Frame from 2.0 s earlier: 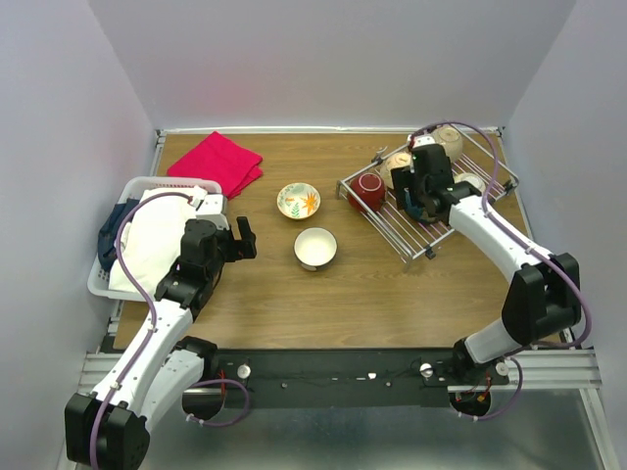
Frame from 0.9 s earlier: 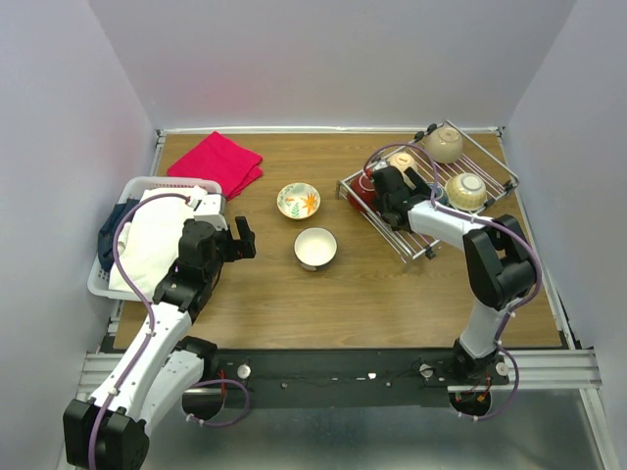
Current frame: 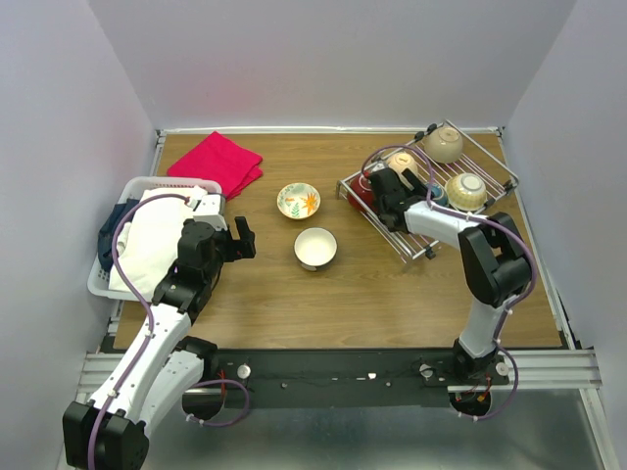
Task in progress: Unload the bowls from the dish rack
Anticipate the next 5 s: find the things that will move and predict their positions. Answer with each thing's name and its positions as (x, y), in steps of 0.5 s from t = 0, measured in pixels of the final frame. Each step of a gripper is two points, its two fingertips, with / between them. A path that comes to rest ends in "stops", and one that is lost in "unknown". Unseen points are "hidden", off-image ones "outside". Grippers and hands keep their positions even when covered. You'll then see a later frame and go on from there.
dark blue bowl with grey inside: (430, 197) hidden hidden (429, 201) (426, 191) (409, 177) (388, 178) (377, 185) (373, 188) (339, 199) (285, 234)
robot's left gripper: (220, 233)/(252, 233) (220, 233)/(252, 233) (220, 233)/(252, 233) (222, 234)/(254, 233) (239, 233)/(268, 234) (279, 210)/(305, 210) (331, 192)/(354, 189) (355, 197)/(371, 192) (366, 193)/(366, 193) (329, 199)/(329, 199) (256, 230)/(256, 230)
robot's right gripper: (409, 212)/(430, 193) (406, 209)/(431, 193) (398, 196)/(426, 186) (412, 188)/(442, 187) (418, 176)/(446, 183) (406, 158)/(430, 170) (392, 161)/(409, 174) (386, 171)/(398, 183) (386, 175)/(397, 186) (388, 174)/(404, 182) (393, 179)/(417, 184)

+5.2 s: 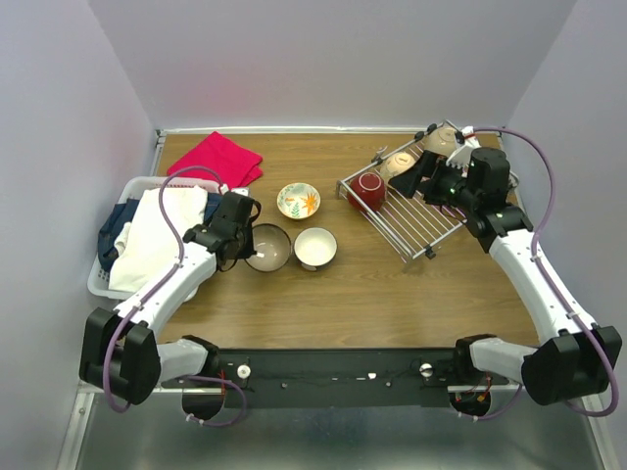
dark blue bowl with grey inside: (266, 247) (261, 260) stops
yellow and blue patterned bowl: hidden hidden hidden (466, 191) (466, 191) (466, 191) (466, 191) (466, 191) (465, 190) (458, 182) (434, 170)
robot's left gripper: (246, 249)/(246, 249) (242, 261)/(244, 261) (227, 252)/(254, 249) (219, 237)/(252, 238) (218, 232)/(251, 234) (218, 230)/(251, 232) (218, 230)/(251, 232) (218, 230)/(251, 232) (218, 230)/(251, 232) (219, 230)/(252, 232) (231, 230)/(262, 231)
robot's right gripper: (391, 181)/(415, 186) (392, 189)/(417, 194) (400, 186)/(429, 190) (420, 178)/(453, 182) (442, 178)/(474, 178) (444, 189)/(474, 186) (447, 191)/(475, 187) (449, 193)/(474, 187) (450, 191)/(473, 183) (446, 176)/(471, 172) (420, 160)/(445, 162)

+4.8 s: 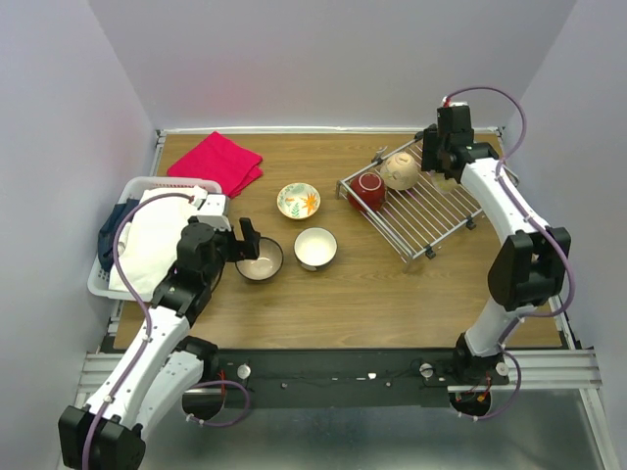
yellow and blue patterned bowl: (447, 172) (408, 165) (376, 173) (367, 179) (364, 184) (361, 190) (322, 191) (304, 195) (299, 198) stops
robot's left gripper: (225, 231)/(257, 232) (248, 211)/(278, 211) (292, 196)/(320, 196) (317, 192)/(342, 187) (347, 192)/(355, 188) (351, 191)/(351, 191) (293, 190)/(293, 190) (282, 193)/(282, 193) (280, 198)/(281, 198) (271, 193)/(291, 192) (247, 192)/(278, 192)
robot's right gripper: (430, 165)/(456, 165) (397, 159)/(418, 162) (377, 168)/(389, 172) (377, 177)/(381, 181) (377, 185)/(379, 189) (379, 187)/(382, 192) (378, 195)/(391, 197) (381, 202)/(399, 204) (383, 207)/(402, 207) (385, 206)/(405, 207) (390, 187)/(413, 195)

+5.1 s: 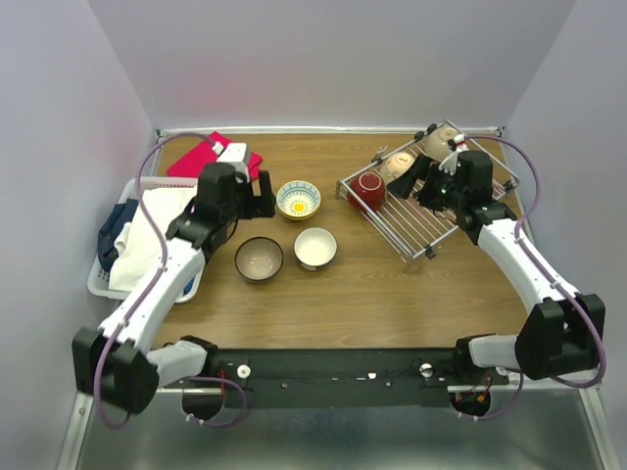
red bowl with white inside: (366, 191) (366, 191) (366, 191) (366, 191) (366, 191) (367, 190) (379, 191) (398, 192) (407, 191) hidden (365, 191)
robot's left gripper: (241, 197)/(273, 198) (216, 237)/(250, 239) (215, 240)/(249, 241) (215, 238)/(248, 239) (215, 238)/(248, 239) (215, 238)/(248, 239) (215, 238)/(249, 239) (216, 239)/(249, 240) (219, 240)/(252, 242) (231, 235)/(262, 234) (248, 200)/(279, 196)
robot's right gripper: (390, 186)/(413, 195) (381, 182)/(400, 198) (376, 187)/(390, 208) (376, 186)/(385, 207) (374, 183)/(381, 203) (375, 185)/(383, 201) (382, 184)/(398, 194) (400, 189)/(423, 190) (395, 196)/(419, 185) (394, 189)/(416, 172) (358, 207)/(372, 188)

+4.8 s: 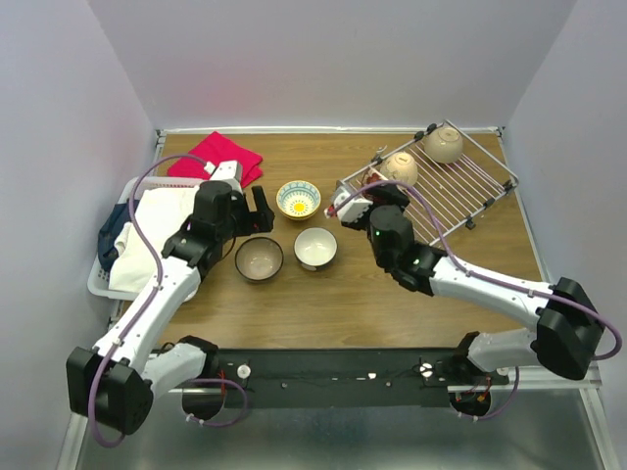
red bowl with white inside: (376, 189) (348, 194) (329, 199) (318, 210) (314, 216) (308, 213) (288, 206) (275, 230) (268, 241) (263, 251) (260, 256)
robot's left gripper: (241, 216)/(272, 214) (254, 182)/(286, 177) (268, 186)/(298, 177) (278, 202)/(303, 193) (293, 221)/(303, 218) (295, 222)/(295, 222) (270, 203)/(271, 203) (255, 237)/(256, 237) (249, 240)/(250, 240) (241, 245)/(251, 244) (233, 238)/(252, 236)
robot's right gripper: (373, 200)/(391, 180) (339, 212)/(349, 194) (320, 219)/(328, 204) (310, 233)/(313, 219) (308, 237)/(311, 223) (311, 239)/(315, 222) (321, 242)/(340, 217) (346, 247)/(376, 226) (354, 237)/(387, 222) (360, 230)/(394, 218) (368, 223)/(403, 213)

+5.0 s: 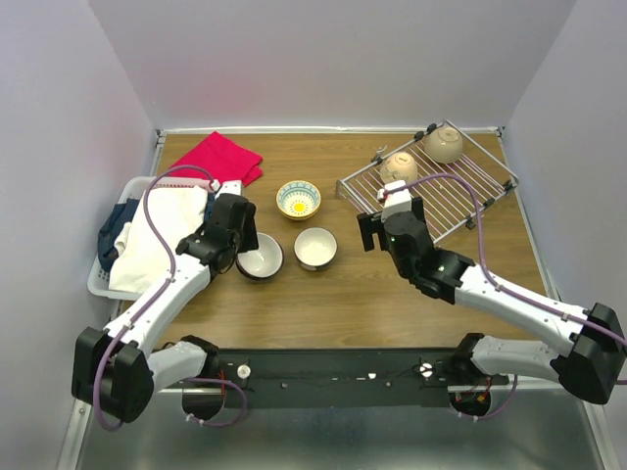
cream speckled bowl: (399, 170) (399, 170) (399, 170) (399, 170) (399, 170) (399, 170) (399, 171) (399, 172) (400, 173) (402, 175) (412, 178)
robot's left gripper: (234, 238)/(252, 236) (236, 252)/(243, 250) (240, 257)/(240, 257) (233, 253)/(250, 247) (228, 250)/(248, 245) stops
robot's right gripper: (368, 223)/(403, 213) (371, 219)/(406, 210) (372, 217)/(406, 208) (387, 201)/(421, 198) (410, 173)/(436, 185) (408, 162)/(423, 182) (405, 162)/(413, 184) (407, 161)/(412, 183) (407, 165)/(412, 183) (409, 167)/(419, 182) (414, 171)/(433, 179)

